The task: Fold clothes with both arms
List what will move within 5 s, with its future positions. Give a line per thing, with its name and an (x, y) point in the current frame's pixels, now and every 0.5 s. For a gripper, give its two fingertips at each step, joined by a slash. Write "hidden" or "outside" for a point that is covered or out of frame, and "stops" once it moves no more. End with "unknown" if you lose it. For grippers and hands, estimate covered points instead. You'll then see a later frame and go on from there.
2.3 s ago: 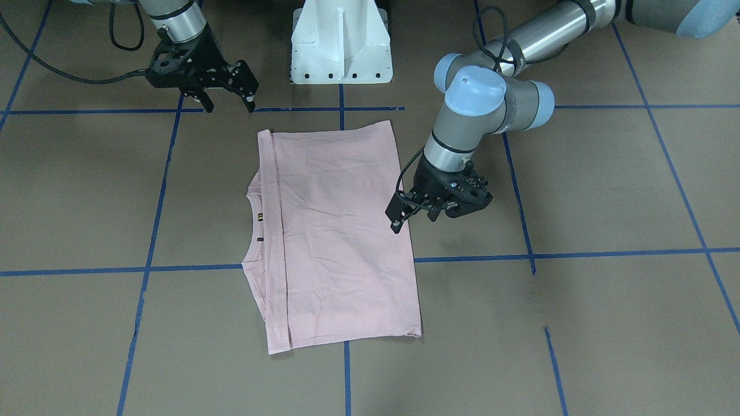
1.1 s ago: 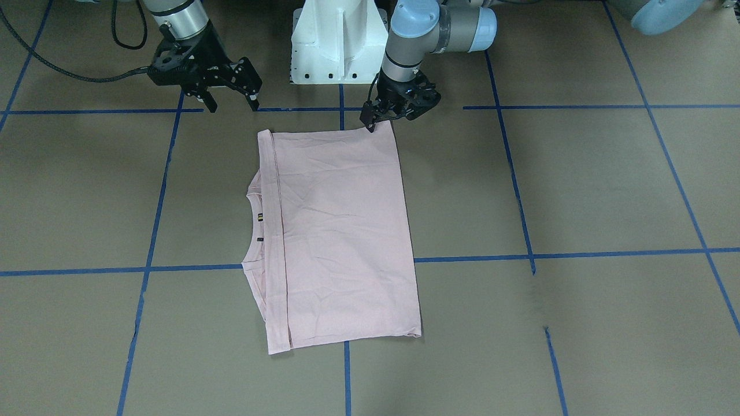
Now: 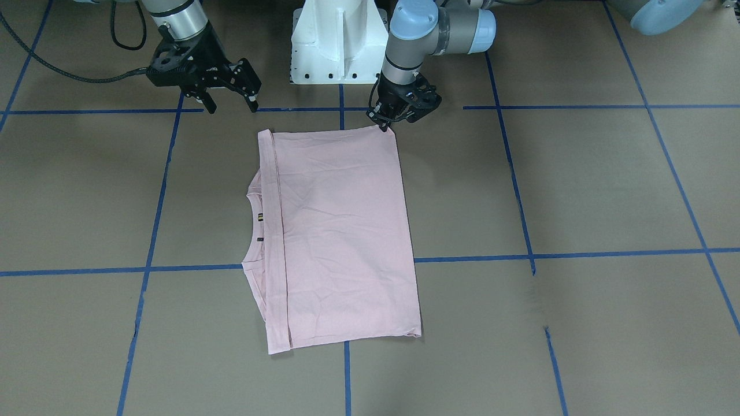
pink t-shirt: (333, 236) (333, 236) (333, 236) (333, 236) (333, 236) (333, 236) (333, 236) (332, 235) (332, 234) (331, 234) (334, 219)
robot's right gripper: (255, 112)/(216, 113) (256, 113)/(217, 114) (276, 131)/(240, 125) (285, 135)/(250, 126) (290, 137)/(256, 127) (296, 145)/(262, 135) (294, 148)/(260, 138) (292, 150)/(258, 139) (285, 150)/(266, 143) (278, 147)/(276, 146) (283, 140)/(281, 139)

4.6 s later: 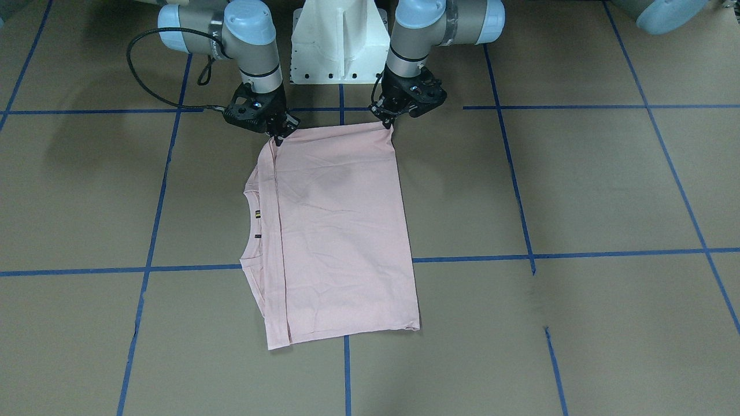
pink t-shirt: (331, 233) (335, 215) (339, 196) (342, 185) (343, 191) (343, 198) (347, 212) (353, 232) (354, 245) (350, 249) (346, 252)
robot's left gripper: (387, 127)/(387, 128) (383, 118)/(382, 118) (378, 77)/(377, 77) (382, 70)/(381, 70) (386, 82)/(386, 82) (395, 103)/(395, 103) (396, 117)/(396, 117) (416, 195)/(415, 195) (456, 246)/(440, 255) (472, 248)/(438, 264) (525, 243)/(485, 251)
robot's right gripper: (279, 146)/(277, 145) (284, 137)/(281, 136) (281, 118)/(278, 117) (282, 94)/(280, 94) (290, 110)/(288, 110) (288, 139)/(285, 138) (293, 164)/(291, 164) (308, 231)/(306, 230) (310, 302)/(297, 299) (300, 327)/(258, 319) (206, 332)/(151, 330)

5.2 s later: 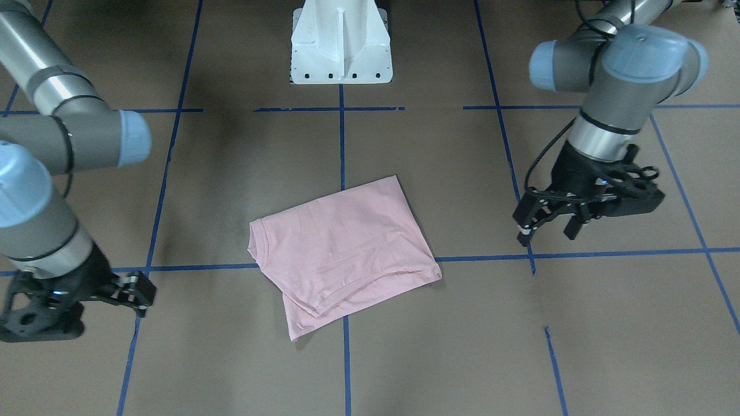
robot's left gripper: (565, 239)/(522, 244) (727, 229)/(668, 226) outside outside outside outside outside outside outside stops
robot's right gripper: (148, 318)/(88, 320) outside outside outside outside outside outside stops

